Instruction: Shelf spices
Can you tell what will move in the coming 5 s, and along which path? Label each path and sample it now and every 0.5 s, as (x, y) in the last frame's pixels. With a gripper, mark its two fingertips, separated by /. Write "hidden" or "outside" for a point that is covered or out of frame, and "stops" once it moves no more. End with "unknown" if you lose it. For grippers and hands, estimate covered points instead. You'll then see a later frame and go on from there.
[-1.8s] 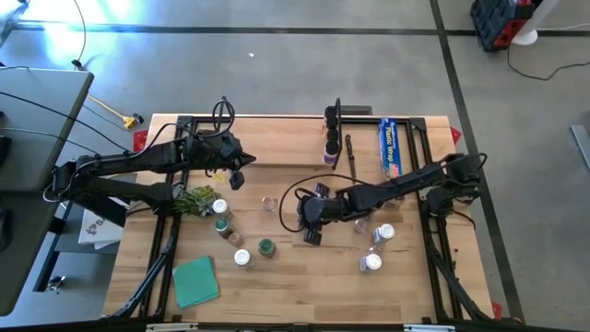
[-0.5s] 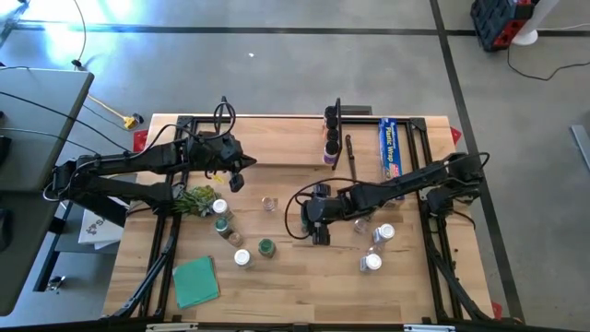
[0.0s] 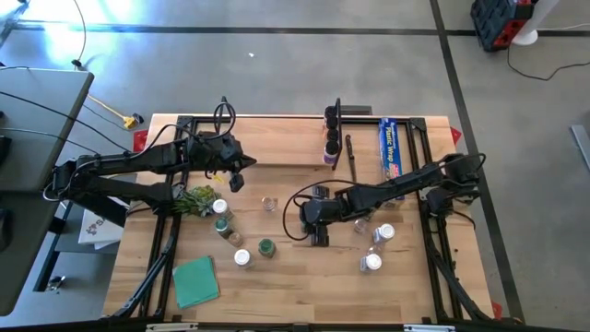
green-lid spice jar: (306, 225) (292, 184) (303, 113) (309, 117) (313, 119) stops
robot's right gripper: (304, 226)/(305, 214) (291, 179)/(293, 166) (301, 113)/(303, 103) (306, 117)/(307, 107) (311, 118)/(313, 108) (311, 117)/(313, 107) (312, 117)/(314, 107) (312, 118)/(314, 106) (311, 116)/(313, 104) (312, 110)/(314, 96) (318, 163)/(317, 146)

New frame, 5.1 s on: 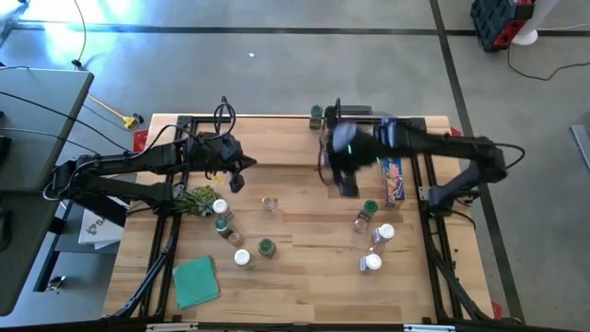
green-lid spice jar: (366, 212) (366, 212) (366, 212) (366, 212) (366, 212) (366, 211) (365, 210) (364, 209) (350, 198) hidden hidden
robot's left gripper: (256, 162)/(257, 162) (257, 161)/(257, 161) (260, 158)/(260, 158) (260, 157)/(260, 157) (258, 155)/(258, 155) stops
robot's right gripper: (328, 182)/(327, 165) (377, 219)/(366, 206) (380, 219)/(369, 206) (363, 209)/(375, 201) (362, 214)/(378, 213) (367, 211)/(383, 216) (360, 205)/(375, 212) (364, 206)/(375, 210) (343, 192)/(353, 190) (322, 195)/(321, 184) (318, 210)/(310, 201)

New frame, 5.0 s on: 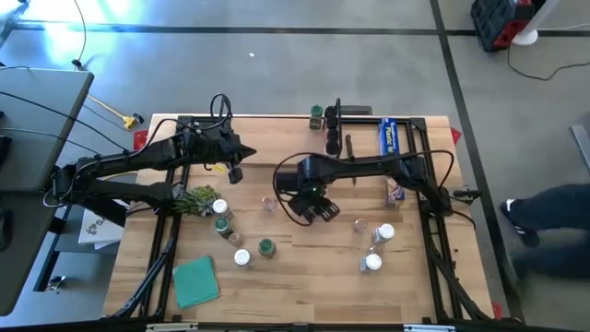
robot's right gripper: (318, 210)/(310, 201) (318, 211)/(307, 203) (315, 212)/(303, 201) (309, 204)/(315, 189) (307, 243)/(306, 226) (314, 222)/(313, 210) (331, 195)/(334, 183) (312, 201)/(326, 190) (299, 197)/(317, 193) (293, 199)/(312, 196) (294, 209)/(312, 204)

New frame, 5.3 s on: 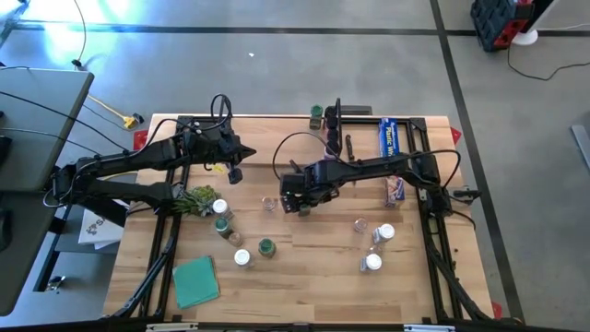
green-lid spice jar: (303, 206) (303, 206) hidden hidden hidden hidden (313, 137) stops
robot's right gripper: (296, 208)/(313, 202) (300, 207)/(310, 202) (305, 216)/(305, 205) (296, 165)/(293, 153) (311, 137)/(310, 127) (315, 144)/(314, 134) (316, 141)/(314, 129) (314, 139)/(313, 128) (314, 139)/(312, 125) (308, 135)/(307, 121) (309, 130)/(309, 129)

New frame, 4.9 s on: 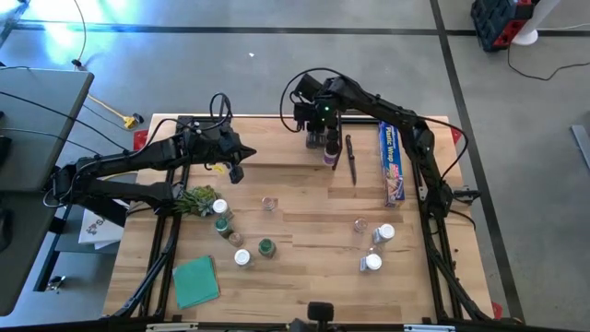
robot's left gripper: (256, 151)/(256, 151) (256, 151)/(256, 151) (255, 151)/(255, 151) (255, 151)/(255, 151) (255, 151)/(255, 151) (255, 151)/(255, 151) (255, 151)/(255, 151) (254, 160)/(254, 160) (245, 181)/(245, 181) (247, 181)/(247, 181) (247, 188)/(247, 188)
robot's right gripper: (309, 131)/(309, 130) (312, 129)/(312, 129) (315, 128)/(315, 128) (316, 126)/(316, 126) (316, 125)/(316, 125) (317, 124)/(317, 124) (316, 121)/(316, 121) (316, 128)/(316, 127) (302, 205)/(302, 205) (270, 243)/(270, 240) (260, 256)/(262, 236)

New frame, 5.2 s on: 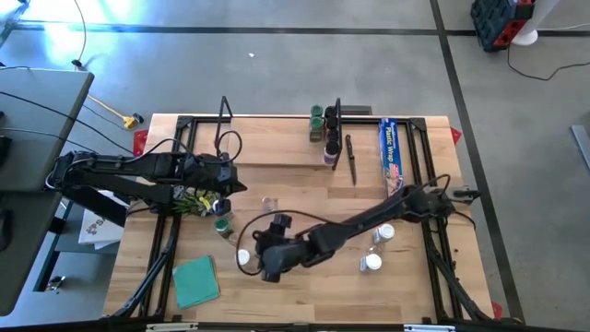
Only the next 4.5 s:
robot's left gripper: (247, 188)/(247, 188) (247, 188)/(247, 188) (247, 189)/(247, 189) (247, 182)/(247, 182) (247, 180)/(247, 180) (249, 180)/(249, 180) (249, 180)/(249, 180) (249, 179)/(249, 180) (277, 162)/(277, 162) (306, 148)/(306, 148)
robot's right gripper: (256, 254)/(261, 234) (261, 252)/(268, 234) (265, 243)/(267, 230) (304, 165)/(301, 153) (307, 152)/(305, 142) (309, 155)/(306, 144) (312, 153)/(310, 139) (311, 150)/(310, 135) (315, 133)/(318, 117) (315, 146)/(318, 136)

